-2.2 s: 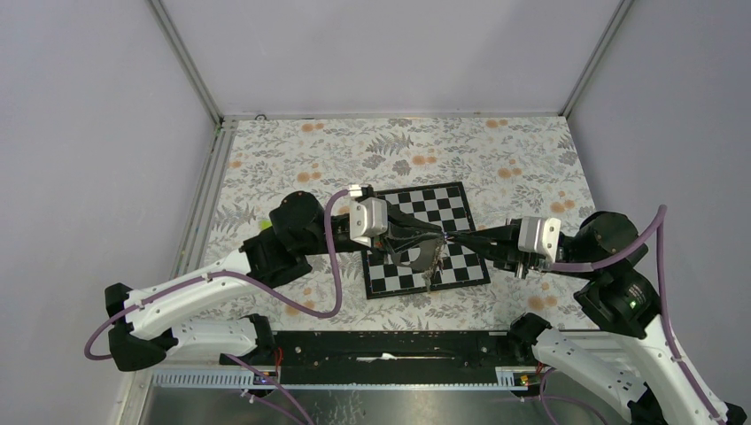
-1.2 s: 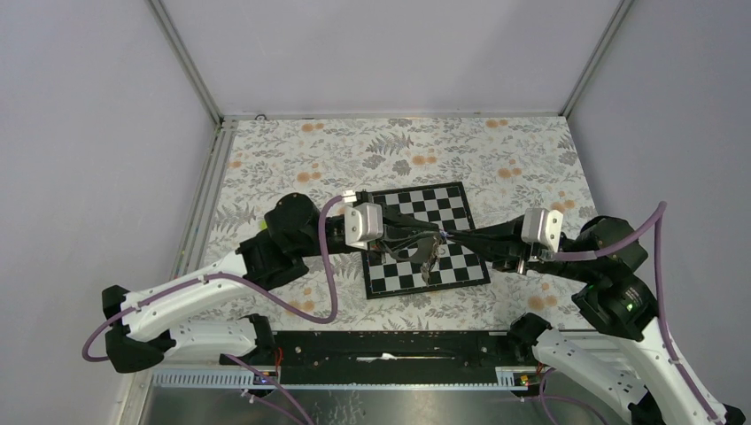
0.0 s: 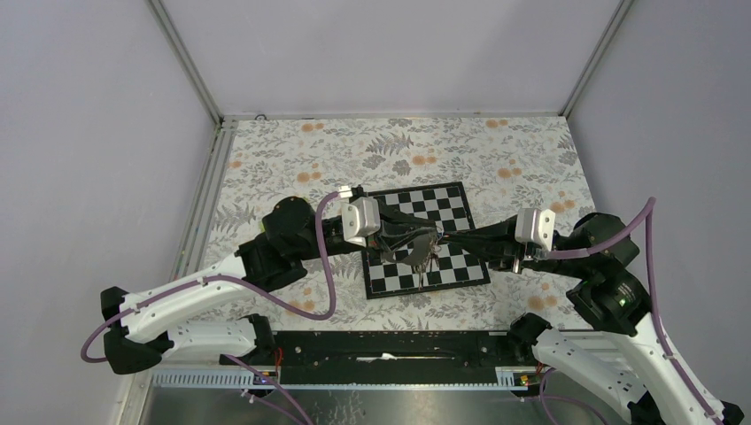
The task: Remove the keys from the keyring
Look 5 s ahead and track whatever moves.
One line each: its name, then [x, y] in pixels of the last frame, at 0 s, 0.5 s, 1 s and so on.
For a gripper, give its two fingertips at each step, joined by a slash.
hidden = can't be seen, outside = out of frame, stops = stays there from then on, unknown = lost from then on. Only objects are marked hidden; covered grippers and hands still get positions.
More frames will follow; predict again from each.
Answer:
metal keyring with keys and blue tag: [418, 251] [425, 256] [432, 261] [426, 259] [429, 265] [429, 263] [420, 260] stops
robot's left gripper: [436, 223]/[436, 224] [435, 229]/[435, 230] [422, 223]/[424, 243] [431, 214]/[434, 242] [437, 221]/[438, 237] stops

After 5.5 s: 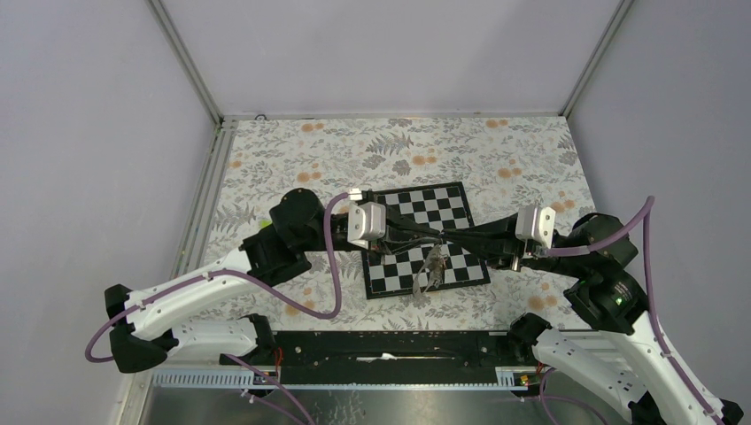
metal keyring with keys and blue tag: [431, 270] [428, 267] [426, 263] [419, 258] [407, 258] [397, 258] [389, 258] [392, 257] [395, 262] [405, 257] [414, 250]
robot's left gripper: [441, 237]/[441, 237] [441, 238]/[441, 238] [440, 235]/[440, 235] [428, 244]/[428, 245] [408, 241]/[408, 242] [388, 241]/[388, 241] [387, 239]/[387, 240] [392, 234]/[392, 235] [398, 238]/[398, 238] [412, 237]/[412, 238] [413, 232]/[413, 233]
robot's right gripper: [440, 233]/[440, 233] [442, 236]/[442, 233] [444, 242]/[446, 230] [447, 252]/[460, 205] [442, 216]/[467, 177] [407, 200]/[440, 193] [408, 211]/[442, 203] [435, 203]/[457, 163] [425, 238]/[424, 206] [415, 238]/[413, 212] [414, 231]/[413, 228]

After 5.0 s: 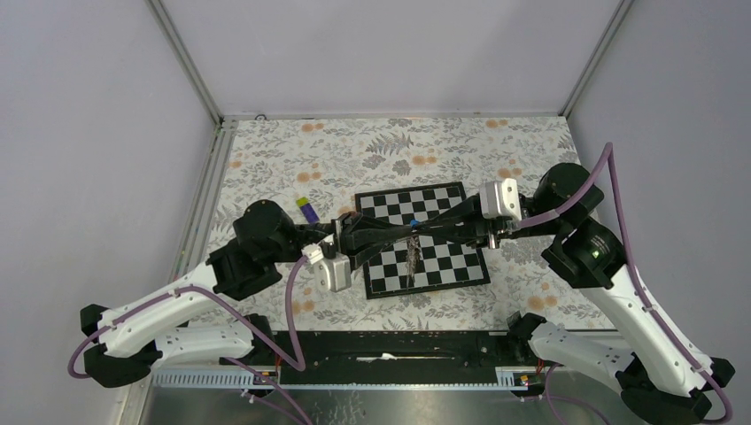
metal keyring with keys and blue tag: [413, 250] [413, 250] [411, 249] [410, 238] [413, 223] [418, 230] [422, 239] [426, 238] [430, 236] [430, 231] [428, 226]
robot's left gripper: [414, 232]/[414, 233] [413, 221]/[414, 234] [404, 208]/[409, 234] [396, 194]/[406, 232] [383, 172]/[406, 224] [391, 172]/[412, 224] [416, 187]/[428, 232] [421, 192]/[431, 234] [423, 198]/[430, 230] [431, 217]/[431, 218] [425, 218]/[425, 219]
robot's right gripper: [414, 230]/[414, 228] [415, 228]/[415, 228] [420, 222]/[420, 222] [420, 205]/[420, 205] [428, 188]/[428, 188] [431, 198]/[431, 198] [430, 212]/[430, 212] [433, 209]/[433, 209] [440, 199]/[440, 199] [442, 198]/[442, 198] [448, 198]/[448, 198]

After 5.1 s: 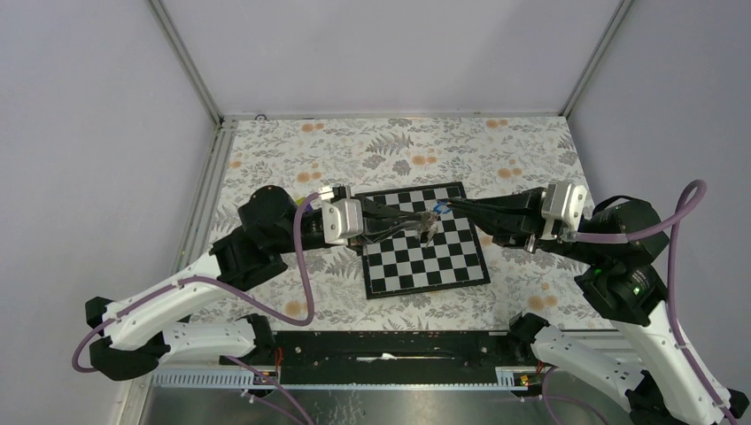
robot's right gripper: [447, 199]/[447, 199] [439, 199]/[439, 199] [441, 197]/[441, 197] [445, 201]/[445, 201] [440, 211]/[440, 211] [443, 211]/[443, 211] [441, 212]/[441, 212] [444, 218]/[444, 218] [446, 219]/[446, 219] [448, 212]/[448, 212] [444, 204]/[444, 204]

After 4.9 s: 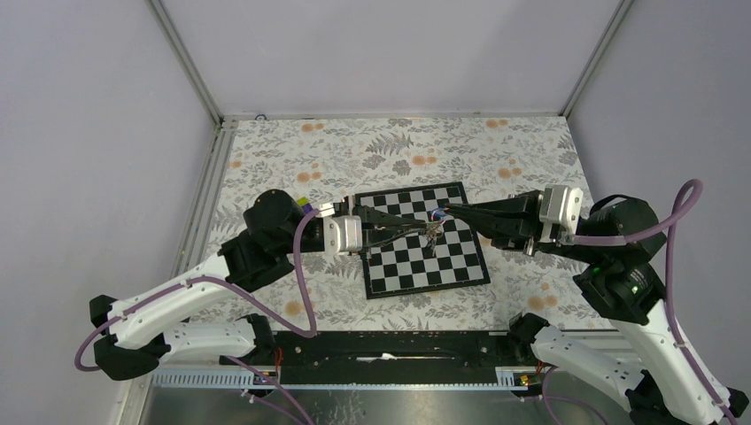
metal keyring with keys and blue tag: [433, 231] [431, 227] [428, 224] [428, 224] [428, 223] [430, 225] [431, 225] [426, 216] [422, 206] [418, 208] [416, 216]
robot's left gripper: [427, 225]/[427, 226] [425, 218]/[425, 219] [424, 214]/[424, 215] [423, 211]/[423, 212] [425, 211]/[425, 212] [427, 212]/[427, 213] [427, 218]/[428, 218] [430, 224]/[430, 225] [425, 199]/[425, 199] [416, 186]/[416, 187] [418, 207]/[418, 207]
robot's right gripper: [444, 205]/[444, 205] [448, 204]/[448, 204] [443, 211]/[443, 211] [439, 216]/[439, 216] [438, 217]/[438, 217] [443, 212]/[443, 212] [447, 205]/[447, 205] [442, 199]/[442, 199] [453, 196]/[460, 186] [441, 216]/[457, 187] [434, 234]/[444, 202]

